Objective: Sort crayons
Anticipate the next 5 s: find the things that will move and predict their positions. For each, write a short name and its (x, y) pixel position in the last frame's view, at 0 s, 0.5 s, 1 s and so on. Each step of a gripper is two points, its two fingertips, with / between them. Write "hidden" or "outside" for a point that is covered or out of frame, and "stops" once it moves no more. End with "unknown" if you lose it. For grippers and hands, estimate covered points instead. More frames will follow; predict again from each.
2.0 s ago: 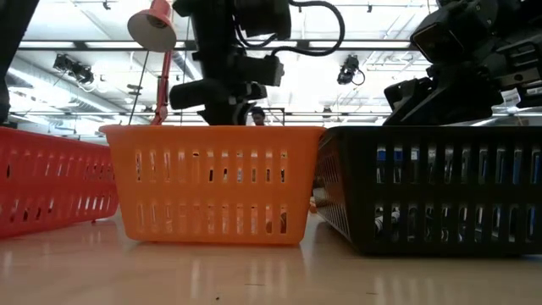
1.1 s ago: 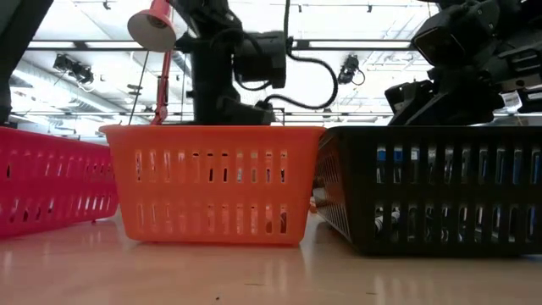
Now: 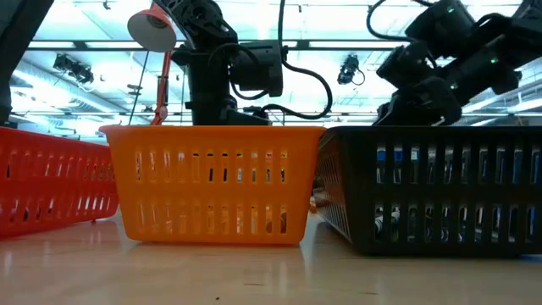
robot's left gripper: (226, 200)/(218, 206) (222, 204)/(220, 205) (222, 204)/(222, 204) (224, 198)/(221, 201) (241, 187)/(237, 190) (244, 201)/(240, 205) (237, 209)/(235, 210) (235, 210)/(234, 211) (237, 201)/(236, 201) (231, 173)/(231, 174) (231, 136)/(231, 136)

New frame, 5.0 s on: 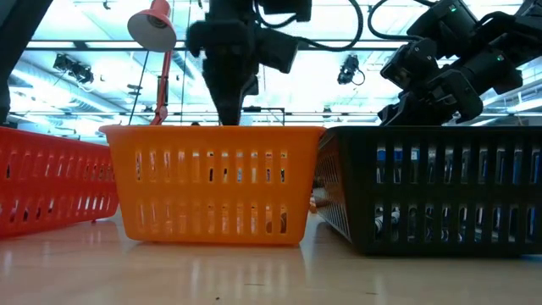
red marker: hidden (154, 110) (71, 86) (16, 74) (4, 75) hidden hidden hidden hidden hidden hidden
robot's left gripper: (231, 136)/(231, 136) (170, 118)/(169, 117) (78, 92)/(76, 91) (17, 72)/(17, 71) outside outside outside (33, 133)/(45, 136) (127, 130)/(136, 133) (190, 140)/(190, 143) (176, 175)/(167, 180)

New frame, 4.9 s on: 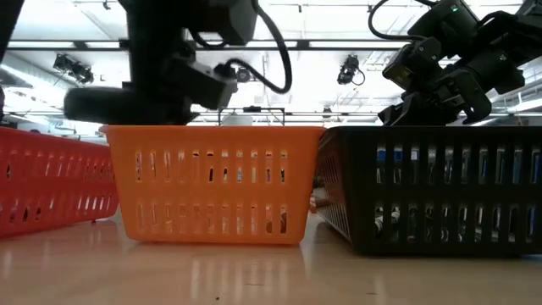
red marker: hidden hidden hidden hidden hidden hidden hidden hidden hidden (160, 119) (81, 94)
robot's left gripper: (169, 171)/(160, 176) (192, 184)/(183, 188) (188, 194)/(178, 197) (192, 200)/(182, 203) (192, 203)/(182, 205) (191, 207)/(181, 208) (186, 209)/(184, 209) (189, 197)/(187, 197) (182, 163)/(180, 163) (135, 121)/(133, 121) (43, 95)/(39, 94)

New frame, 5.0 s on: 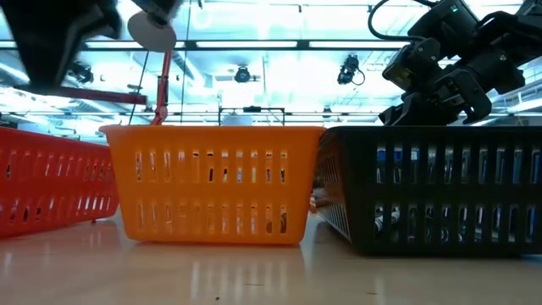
red marker: (81, 94) (10, 112) hidden hidden hidden hidden hidden hidden hidden hidden hidden
robot's left gripper: (43, 95)/(39, 94) outside outside outside (36, 133)/(32, 137) (113, 138)/(105, 140) (155, 176)/(144, 181) (190, 186)/(181, 190) (192, 193)/(182, 195) (184, 195)/(173, 197) (162, 213)/(152, 215)

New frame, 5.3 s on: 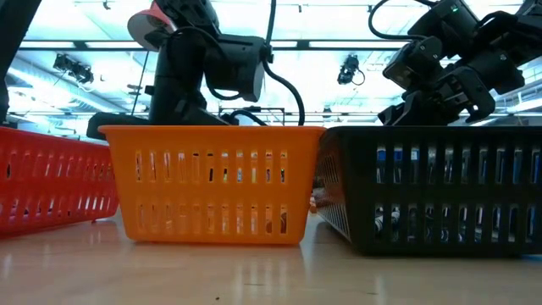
robot's left gripper: (152, 216)/(151, 216) (160, 194)/(159, 194) (148, 105)/(148, 104) (42, 86)/(42, 84) outside (134, 121)/(141, 116) (229, 160)/(233, 160) (276, 181)/(274, 186) (296, 193)/(291, 198) (286, 206)/(280, 209) (274, 210)/(269, 211)

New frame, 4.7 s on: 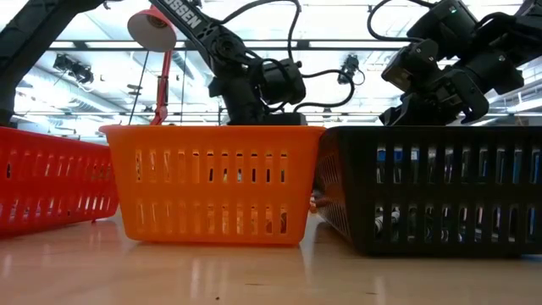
red marker: hidden hidden hidden hidden (137, 97) (77, 88) hidden hidden hidden hidden hidden
robot's left gripper: (279, 208)/(273, 210) (272, 210)/(270, 211) (271, 208)/(270, 208) (259, 156)/(259, 156) (173, 109)/(173, 106) (57, 89)/(56, 86) (3, 127)/(4, 126) (39, 123)/(42, 116) (176, 115)/(182, 112) (210, 107)/(210, 113) (227, 105)/(225, 112)
robot's right gripper: (372, 147)/(366, 149) (371, 146)/(365, 148) (371, 146)/(365, 148) (373, 147)/(367, 149) (383, 144)/(374, 146) (384, 136)/(374, 139) (382, 132)/(372, 135) (382, 133)/(372, 136) (388, 154)/(380, 155) (393, 155)/(389, 157) (401, 178)/(402, 179)

